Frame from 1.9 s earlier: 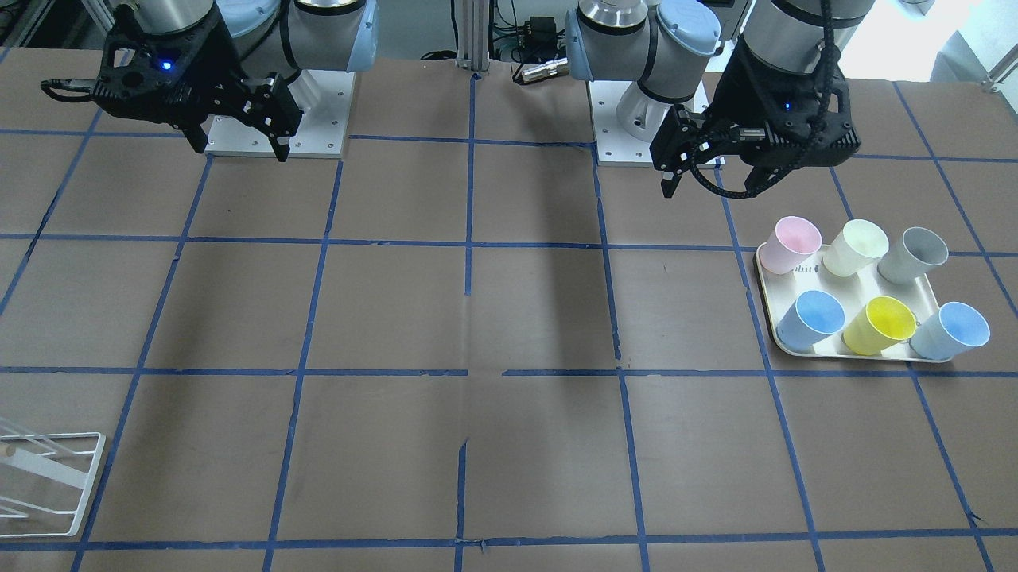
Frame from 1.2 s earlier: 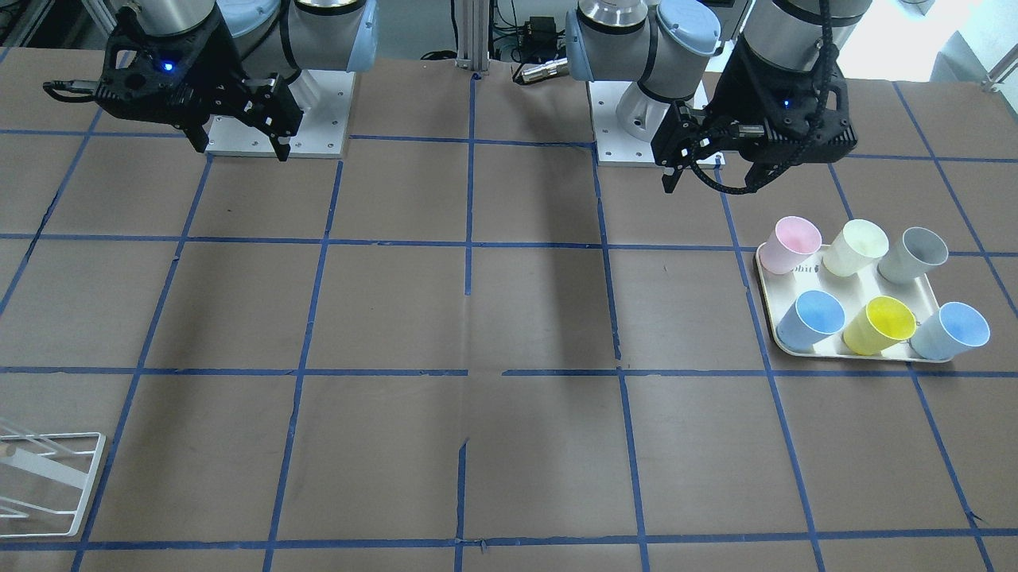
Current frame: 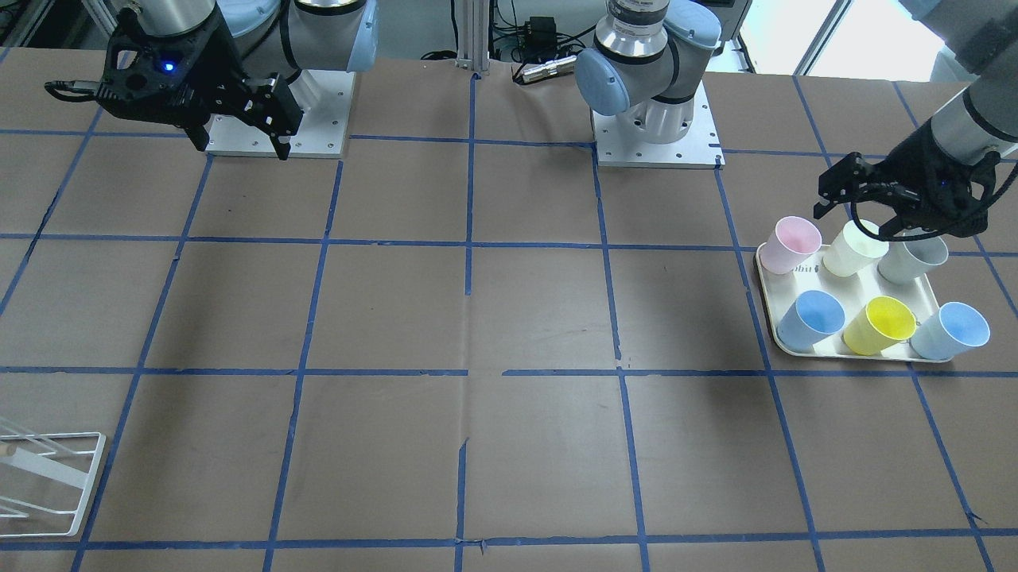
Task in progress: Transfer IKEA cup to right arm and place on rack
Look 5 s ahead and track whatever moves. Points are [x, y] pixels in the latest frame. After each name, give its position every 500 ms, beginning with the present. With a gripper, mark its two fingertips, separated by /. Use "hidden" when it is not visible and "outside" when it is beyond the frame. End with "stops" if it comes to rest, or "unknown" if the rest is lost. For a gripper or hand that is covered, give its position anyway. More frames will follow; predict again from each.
white cup: [854, 248] [854, 248] [854, 248] [854, 248] [854, 248] [854, 248] [854, 248] [854, 247] [852, 224] [850, 201] [801, 172]
robot's left gripper: [875, 236]/[816, 216] [879, 264]/[824, 242] [895, 263]/[842, 241] [914, 262]/[864, 238] [911, 270]/[863, 242] [902, 276]/[857, 246] [890, 273]/[860, 254] [873, 262]/[871, 260] [886, 252]/[884, 250] [906, 223]/[904, 221] [821, 196]/[820, 194]
robot's right gripper: [286, 157]/[214, 149] [287, 157]/[215, 149] [289, 157]/[217, 150] [314, 157]/[245, 156] [373, 139]/[312, 153] [423, 112]/[376, 145] [428, 104]/[402, 152] [434, 88]/[428, 143] [431, 78]/[435, 137] [425, 69]/[437, 131] [429, 69]/[438, 135]

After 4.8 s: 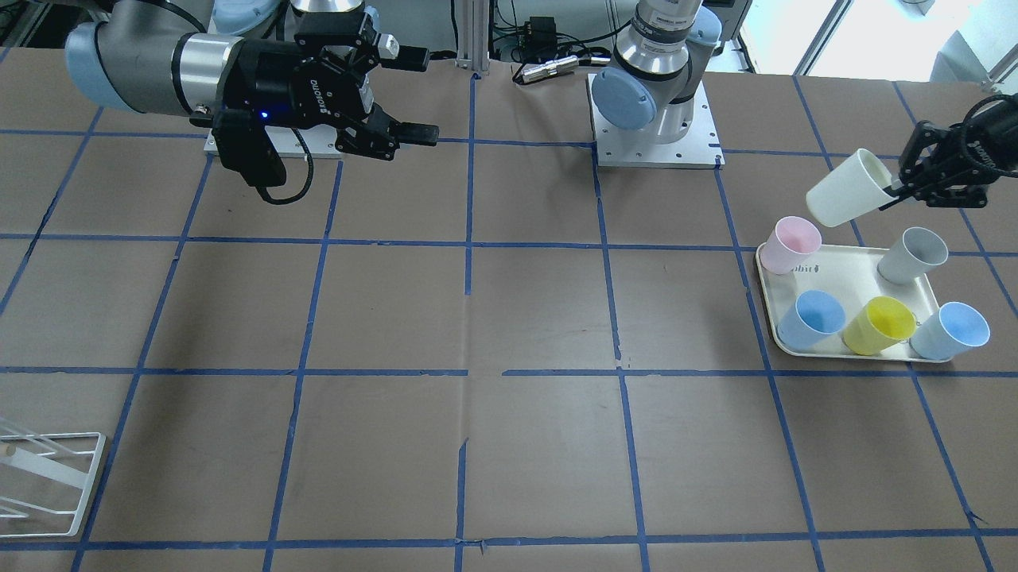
white cup: [849, 188] [738, 152] [626, 116] [541, 91] [498, 85] [479, 76] [476, 69] [477, 72] [479, 76] [455, 90] [429, 105]
robot's left gripper: [876, 206]/[874, 204] [740, 172]/[739, 170] [621, 134]/[621, 131] [550, 124]/[550, 122] [506, 119]/[506, 116] [496, 110]/[496, 107] [495, 106]/[495, 103] [495, 105]/[495, 102] [496, 115]/[495, 102] [496, 111]/[495, 104] [500, 124]/[497, 80]
robot's right gripper: [427, 68]/[437, 134] [430, 70]/[439, 136] [429, 71]/[439, 136] [430, 73]/[440, 136] [435, 80]/[445, 135] [436, 74]/[447, 125] [437, 52]/[448, 103] [445, 51]/[454, 96] [458, 53]/[464, 89] [457, 58]/[463, 91] [433, 67]/[441, 101]

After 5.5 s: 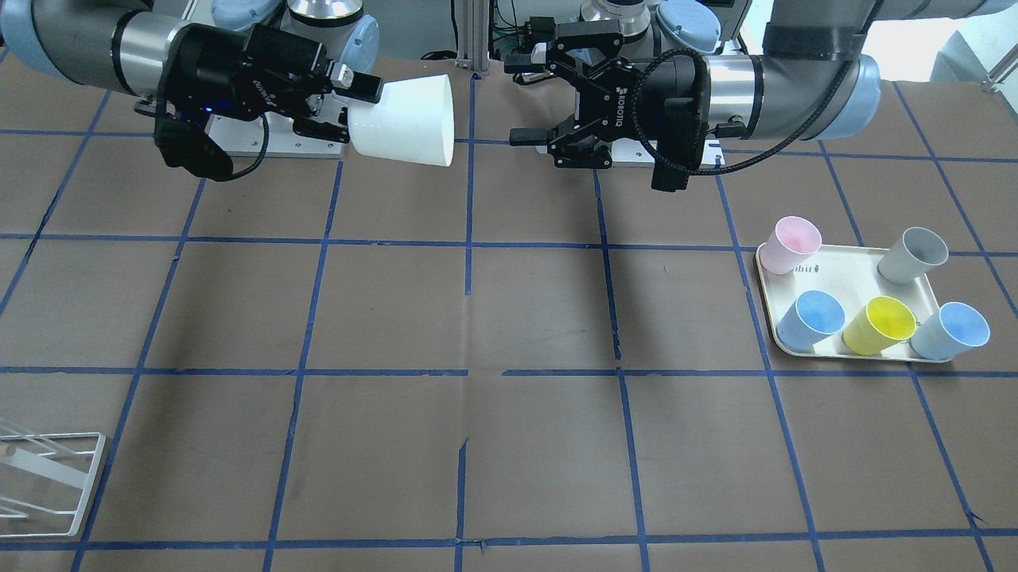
white cup: [402, 121] [280, 164] [158, 207] [73, 254] [44, 307] [15, 359] [0, 388] [0, 393] [10, 398] [19, 403] [24, 405]
robot's left gripper: [511, 134]/[506, 67] [529, 167]/[517, 100] [580, 216]/[537, 176] [685, 259]/[620, 236] [712, 218]/[633, 207] [738, 216]/[658, 209] [726, 230]/[649, 220] [729, 235]/[652, 225] [741, 241]/[662, 232] [739, 216]/[663, 209] [744, 213]/[666, 206]
robot's right gripper: [366, 107]/[377, 137] [276, 142]/[273, 164] [179, 175]/[148, 187] [79, 239]/[26, 246] [14, 310]/outside outside outside [6, 369]/outside [23, 376]/outside [34, 380]/outside [40, 382]/outside

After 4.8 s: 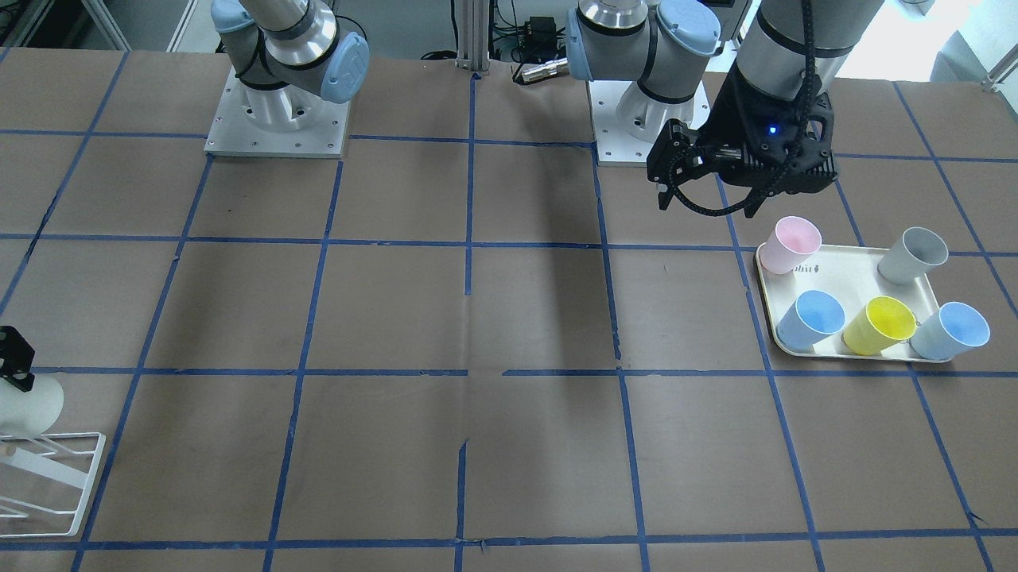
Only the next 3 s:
robot's right gripper: [37, 381]/outside [46, 381]/outside [38, 358]/outside [97, 245]/[21, 245] [206, 159]/[128, 160] [267, 131]/[193, 134] [284, 132]/[212, 133]

